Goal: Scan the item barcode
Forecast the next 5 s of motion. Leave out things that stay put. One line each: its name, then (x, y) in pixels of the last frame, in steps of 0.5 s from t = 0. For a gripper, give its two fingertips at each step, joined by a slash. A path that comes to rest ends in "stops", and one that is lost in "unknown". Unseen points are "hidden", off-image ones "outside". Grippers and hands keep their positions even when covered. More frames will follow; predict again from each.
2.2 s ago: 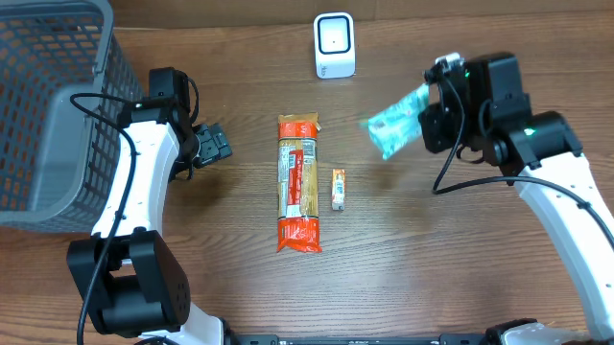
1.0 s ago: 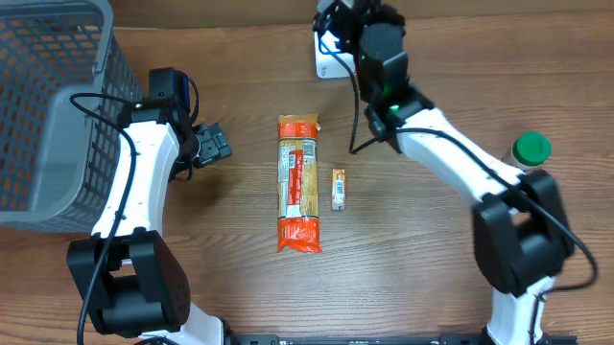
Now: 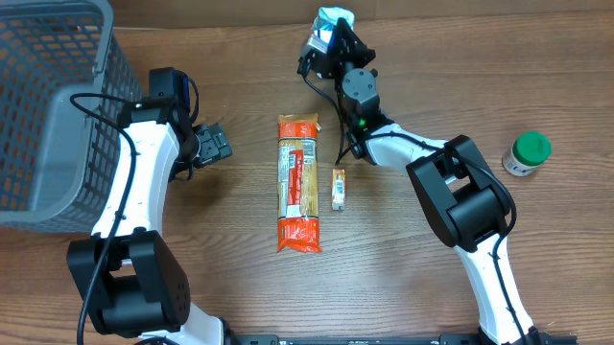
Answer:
teal wipes packet: (333, 24) (332, 6) (338, 9) (336, 17) (335, 23) (337, 27) (361, 61) (398, 115) (436, 170) (437, 174) (439, 179)
robot's right gripper: (342, 21)/(342, 21) outside (349, 4)/(349, 4) (345, 14)/(345, 14) (345, 23)/(345, 23) (338, 39)/(338, 39) (340, 26)/(340, 26) (379, 18)/(379, 18) (446, 148)/(446, 148) (441, 154)/(465, 139) (416, 153)/(418, 153)

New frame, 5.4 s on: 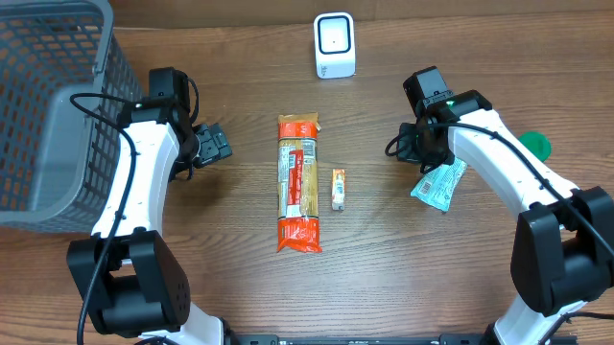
teal wipes packet: (440, 182) (449, 182) (457, 181) (468, 179) (480, 177) (487, 176) stops
robot's right gripper: (414, 156)/(415, 156) (426, 182)/(426, 182) (439, 180)/(441, 180) (462, 181)/(465, 180) (448, 176)/(455, 176) (372, 180)/(382, 180) (349, 171)/(364, 172) (331, 180)/(351, 177) (333, 179)/(353, 175) (331, 183)/(351, 179) (335, 189)/(353, 186)

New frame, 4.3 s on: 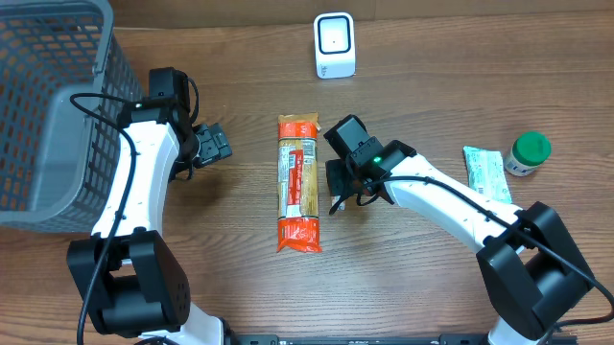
small orange tissue pack: (338, 189) (338, 189) (340, 189) hidden hidden hidden (394, 177) (388, 178) (380, 180) (372, 181) (370, 181)
robot's right gripper: (331, 181)/(351, 178) (332, 184)/(352, 181) (338, 187)/(348, 185) (374, 179)/(381, 178) (386, 175)/(396, 173) (373, 176)/(387, 173) (402, 164)/(415, 164) (402, 176)/(406, 176) (389, 179)/(398, 178) (374, 180)/(388, 178) (379, 178)/(390, 176)

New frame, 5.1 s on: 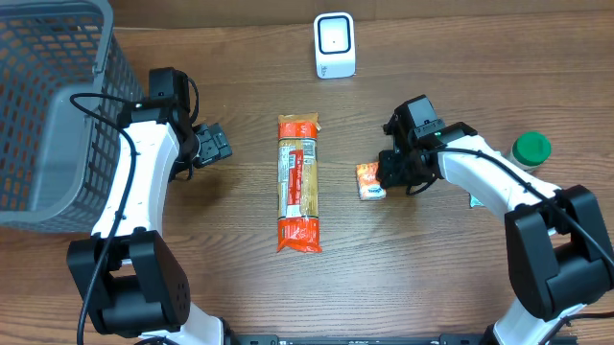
small orange tissue pack: (370, 181) (370, 181) (370, 181) (372, 181) (374, 181) (384, 140) (394, 99) hidden hidden hidden hidden
robot's right gripper: (378, 179)/(389, 178) (376, 179)/(387, 178) (376, 179)/(385, 178) (376, 181)/(384, 180) (383, 183)/(383, 183) (382, 149)/(382, 149) (403, 112)/(403, 112) (430, 14)/(430, 14) outside outside (341, 11)/(341, 11)

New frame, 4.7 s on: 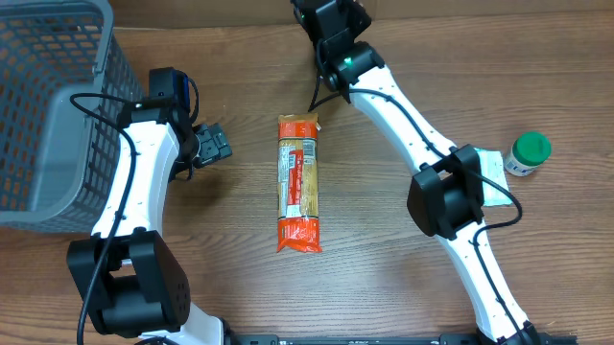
small orange tissue pack: hidden hidden hidden (349, 24) (402, 50) (456, 75) (474, 126) (482, 172) (486, 172) (490, 176) (491, 177)
robot's right gripper: (347, 6)/(347, 6) (342, 13)/(342, 13) (344, 24)/(344, 24) (342, 24)/(342, 24) (365, 7)/(365, 7) (469, 68)/(469, 68) (491, 137)/(491, 137) (489, 172)/(489, 172) (489, 169)/(501, 168) (448, 161)/(471, 162) (354, 160)/(373, 161)

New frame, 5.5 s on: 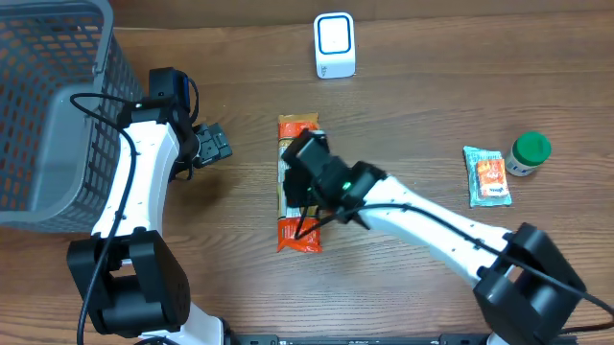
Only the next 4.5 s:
red stick sachet: (295, 183) hidden hidden hidden hidden (293, 204) (291, 204) (289, 203) stops
robot's right gripper: (288, 187)/(306, 185) (285, 201)/(300, 198) (287, 199)/(301, 197) (297, 200)/(298, 200) (316, 210)/(316, 210) (307, 220)/(307, 220) (297, 222)/(298, 221) (297, 218)/(304, 207) (304, 227)/(314, 211) (305, 225)/(314, 212)

